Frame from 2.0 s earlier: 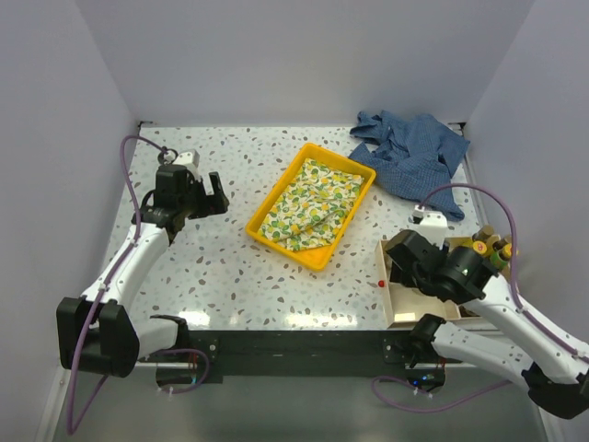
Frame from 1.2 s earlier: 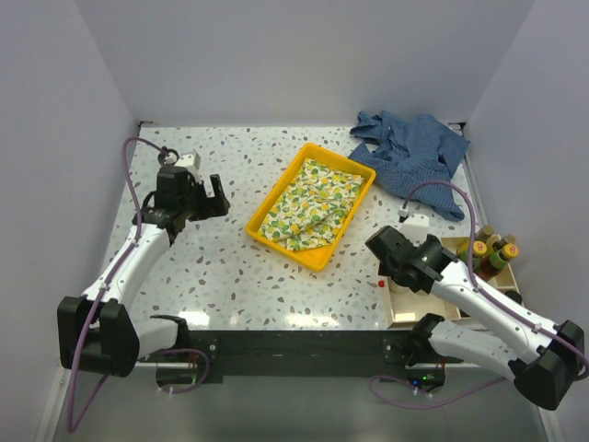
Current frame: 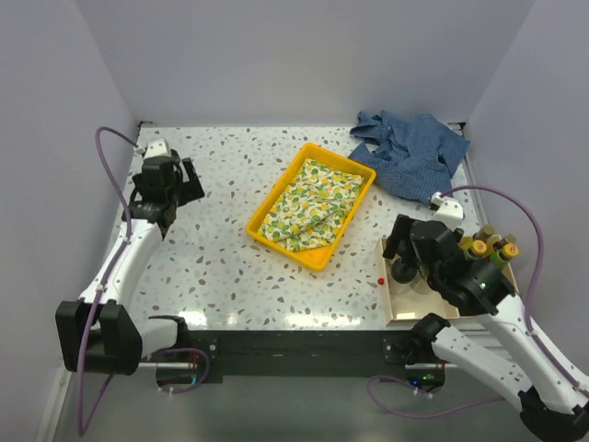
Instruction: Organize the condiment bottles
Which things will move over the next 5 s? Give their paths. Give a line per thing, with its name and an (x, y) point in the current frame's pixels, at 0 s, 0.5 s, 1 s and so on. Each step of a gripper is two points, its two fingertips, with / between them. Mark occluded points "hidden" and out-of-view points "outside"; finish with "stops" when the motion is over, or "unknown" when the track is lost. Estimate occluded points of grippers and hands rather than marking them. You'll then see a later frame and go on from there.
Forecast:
clear shaker jar with glossy black lid: hidden (173, 168) (173, 168) (174, 177) (178, 198) (208, 239) (248, 289) (281, 308) hidden (294, 308) (294, 308)
robot's left gripper: (164, 196)/(196, 186) (151, 174)/(180, 161) (155, 158)/(182, 150) (158, 158)/(182, 152) (159, 174)/(180, 169) (192, 218)/(215, 217) (239, 271)/(261, 275) (273, 287)/(295, 297) (279, 282)/(301, 292) (278, 279)/(309, 293) (247, 213)/(281, 217)
robot's right gripper: (388, 240)/(424, 247) (381, 237)/(414, 234) (389, 233)/(422, 228) (392, 234)/(426, 229) (390, 238)/(423, 232) (388, 247)/(420, 240) (386, 254)/(417, 247) (377, 258)/(408, 251) (371, 259)/(401, 252) (364, 260)/(395, 253) (341, 264)/(370, 256)

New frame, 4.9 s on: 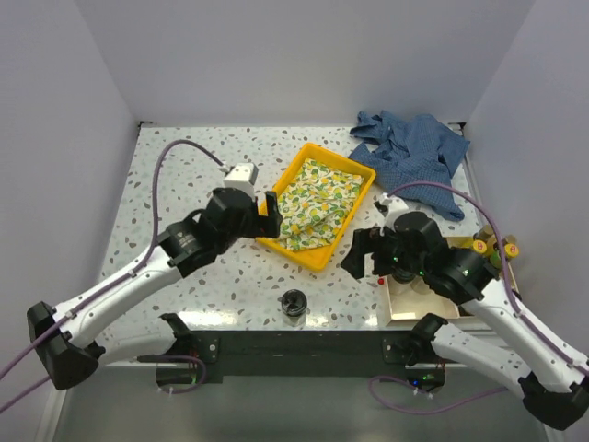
clear shaker jar with glossy black lid: (294, 308) (294, 308) (294, 308) hidden hidden (356, 264) (375, 270) (389, 277) (409, 276) (405, 282) (408, 292)
robot's left gripper: (247, 214)/(281, 218) (208, 205)/(241, 207) (205, 202)/(239, 206) (205, 202)/(238, 206) (204, 201)/(238, 205) (204, 201)/(238, 204) (205, 201)/(239, 205) (212, 202)/(245, 207) (217, 200)/(249, 206) stops
robot's right gripper: (342, 264)/(370, 256) (293, 306)/(321, 285) (279, 311)/(304, 291) (291, 306)/(312, 294) (320, 283)/(346, 279) (360, 247)/(384, 258) (377, 266)/(401, 274) (380, 271)/(404, 277) (409, 255)/(434, 264) (404, 268)/(428, 275) (406, 275)/(431, 283)

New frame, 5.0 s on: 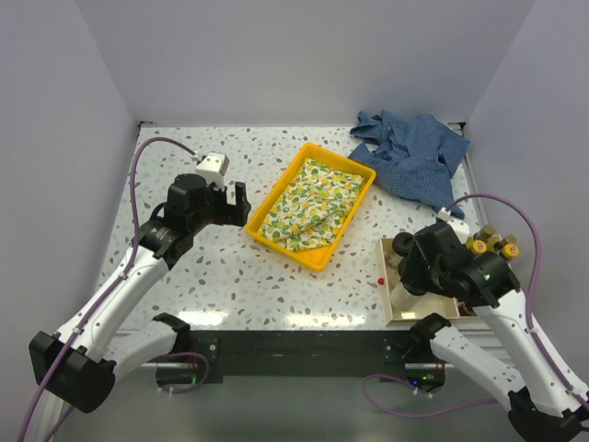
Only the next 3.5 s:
clear shaker jar with glossy black lid: (408, 292) (410, 291) (411, 294) (411, 297) (410, 299) (416, 301) stops
robot's left gripper: (217, 200)/(250, 206) (218, 200)/(250, 206) (219, 200)/(251, 207) (218, 199)/(250, 206) (216, 198)/(249, 205) (216, 199)/(249, 205) (235, 199)/(263, 212) (238, 203)/(261, 223)
robot's right gripper: (405, 276)/(430, 283) (412, 273)/(437, 283) (412, 277)/(435, 289) (410, 280)/(433, 292) (407, 282)/(433, 296) (403, 262)/(435, 281) (386, 230)/(423, 241) (352, 210)/(381, 209)

